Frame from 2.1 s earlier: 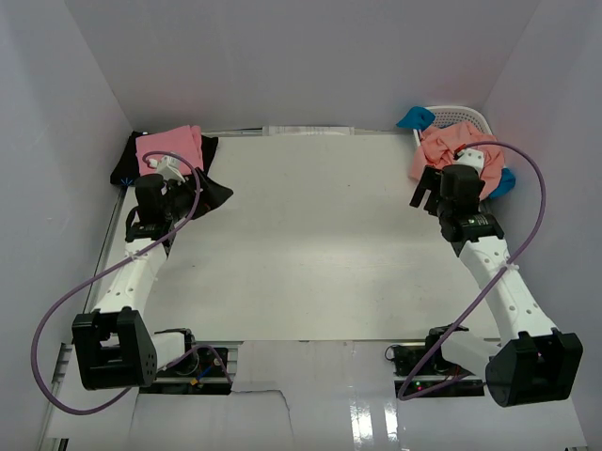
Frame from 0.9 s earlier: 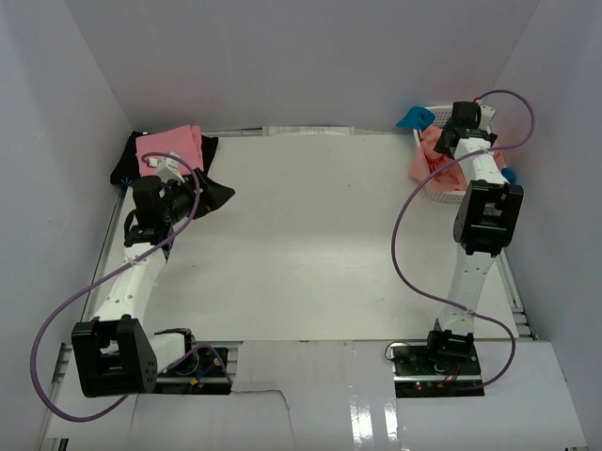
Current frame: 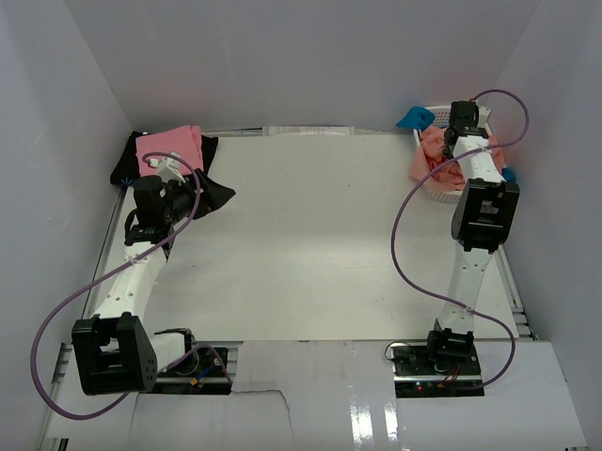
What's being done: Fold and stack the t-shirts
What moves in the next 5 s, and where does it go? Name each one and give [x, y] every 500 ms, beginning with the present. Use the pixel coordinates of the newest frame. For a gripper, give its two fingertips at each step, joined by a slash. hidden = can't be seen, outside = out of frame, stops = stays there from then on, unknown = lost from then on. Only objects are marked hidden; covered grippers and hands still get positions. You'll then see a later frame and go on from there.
salmon t-shirt: [456, 158] [395, 180] [334, 203] [319, 227] [317, 252] stops
robot's right gripper: [460, 160]/[461, 161] [429, 105]/[430, 105] [361, 132]/[362, 132] [358, 206]/[381, 210] [323, 243]/[346, 234] [299, 251]/[316, 243] [298, 252]/[311, 246] [307, 248]/[314, 244] stops

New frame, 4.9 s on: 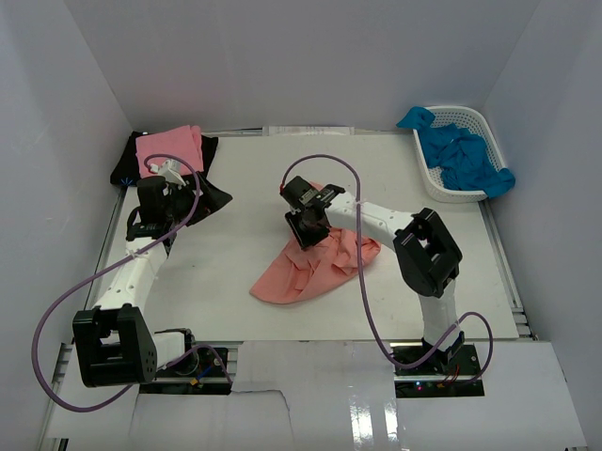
salmon t-shirt: [316, 252] [314, 250] [323, 236] [324, 239] [331, 272] [333, 281] stops
robot's left gripper: [210, 208]/[230, 196] [211, 208]/[231, 196] [211, 208]/[231, 196] [211, 208]/[231, 197] [212, 210]/[232, 198] [239, 207]/[260, 201] [260, 221]/[283, 217] [252, 223]/[275, 216] stops
robot's right gripper: [304, 248]/[312, 244] [306, 242]/[306, 242] [372, 202]/[372, 202] [355, 219]/[355, 219] [358, 298]/[360, 298] [357, 255]/[380, 258] [390, 266]/[404, 278] [392, 279]/[404, 297] [402, 279]/[412, 293] [401, 279]/[410, 293] [396, 274]/[405, 291]

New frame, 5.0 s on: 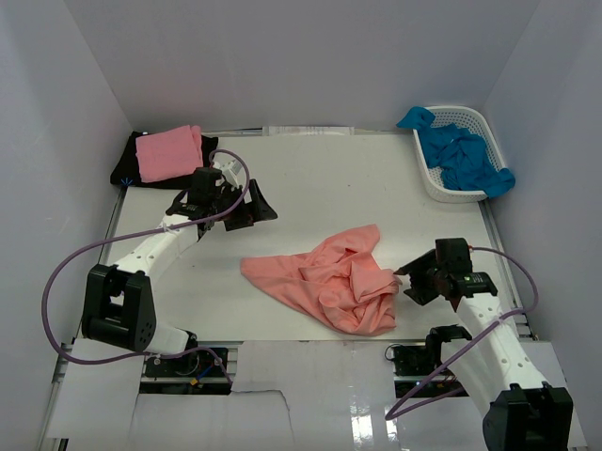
salmon t-shirt: [333, 281] [333, 281] [334, 280] [349, 234] [363, 212] [361, 215] [369, 210] [371, 208] stops
robot's left gripper: [254, 222]/[276, 215] [254, 222]/[276, 215] [254, 223]/[276, 216] [254, 222]/[276, 215] [270, 217]/[291, 211] [307, 183]/[324, 191] [315, 208]/[328, 211] [325, 187]/[333, 208] [335, 178]/[339, 199] [338, 188]/[339, 208] [338, 199]/[339, 211]
robot's right gripper: [397, 273]/[406, 290] [397, 278]/[400, 285] [402, 267]/[402, 267] [380, 142]/[380, 142] [440, 164]/[440, 164] [439, 165]/[439, 165] [447, 141]/[447, 141] [441, 133]/[441, 133] stops

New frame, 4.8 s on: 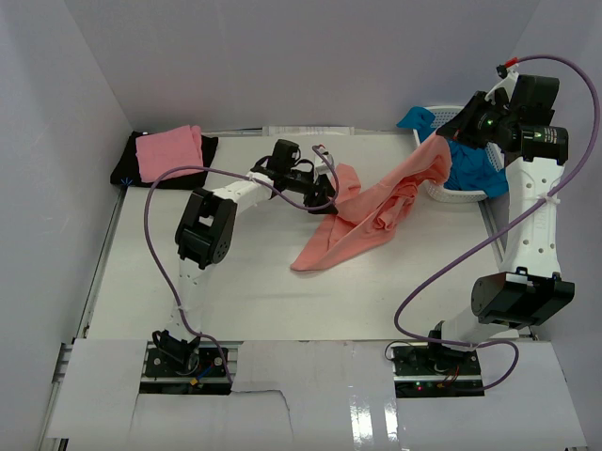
salmon t-shirt: [373, 206] [371, 206] [367, 203] [322, 173] [284, 179] [293, 209] [311, 241] stops
robot's left gripper: [338, 196]/[339, 212] [341, 201]/[341, 212] [341, 205]/[341, 205] [301, 124]/[301, 124] [206, 84]/[206, 84] [271, 212]/[294, 214] [241, 192]/[267, 188] [232, 210]/[253, 197] [232, 221]/[250, 207] [235, 220]/[247, 208] [240, 212]/[240, 211]
robot's right gripper: [439, 131]/[439, 131] [437, 133]/[437, 133] [434, 135]/[434, 135] [370, 118]/[370, 118] [416, 104]/[416, 104] [395, 164]/[395, 164] [418, 160]/[418, 160] [419, 165]/[419, 165] stops

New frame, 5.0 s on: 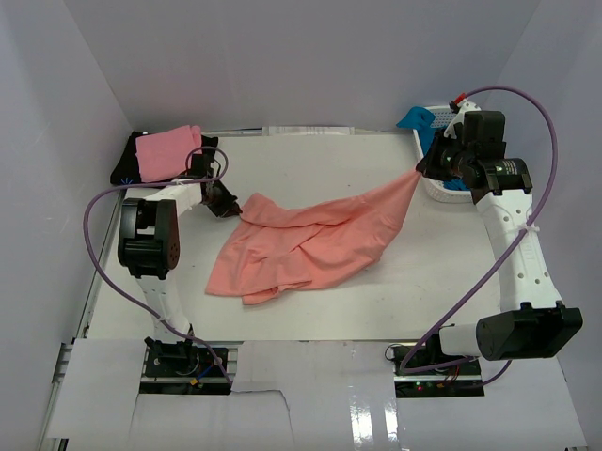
salmon t-shirt: [311, 241] [299, 215] [286, 189] [306, 188] [338, 252] [339, 279] [343, 280] [321, 252] [334, 192] [328, 161] [336, 191]
robot's left gripper: [240, 212]/[241, 211] [239, 155]/[239, 155] [182, 124]/[182, 124] [177, 127]/[177, 127] [131, 153]/[131, 153] [125, 167]/[125, 167] [168, 195]/[168, 195] [204, 182]/[204, 182] [222, 120]/[222, 120] [201, 121]/[201, 121] [176, 104]/[176, 104]
robot's right gripper: [419, 167]/[419, 167] [399, 146]/[399, 146] [401, 111]/[401, 111] [451, 112]/[451, 112] [547, 188]/[547, 188] [557, 209]/[557, 209] [427, 154]/[427, 154] [384, 143]/[384, 143] [396, 89]/[396, 89] [398, 99]/[398, 99] [448, 117]/[448, 117]

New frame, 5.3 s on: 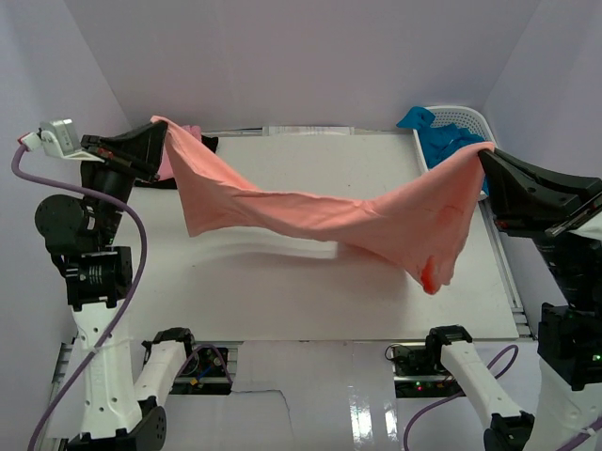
salmon t-shirt: [350, 210] [343, 244] [331, 188] [332, 133] [336, 149] [330, 189] [324, 208] [321, 229] [320, 235] stops
robot's left gripper: [162, 118]/[162, 118] [154, 138]/[154, 138] [199, 149]/[199, 149] [209, 97]/[209, 97] [166, 59]/[166, 59] [205, 184]/[205, 184] [216, 220]/[216, 220] [217, 278]/[217, 278] [193, 280]/[193, 280] [195, 289]/[195, 289] [197, 289]/[197, 289]
robot's right gripper: [485, 140]/[485, 140] [491, 135]/[491, 135] [412, 123]/[412, 123] [413, 61]/[413, 61] [463, 48]/[463, 48] [414, 156]/[414, 156] [393, 247]/[393, 247] [411, 297]/[411, 297] [429, 301]/[429, 301] [429, 283]/[429, 283] [416, 268]/[416, 268]

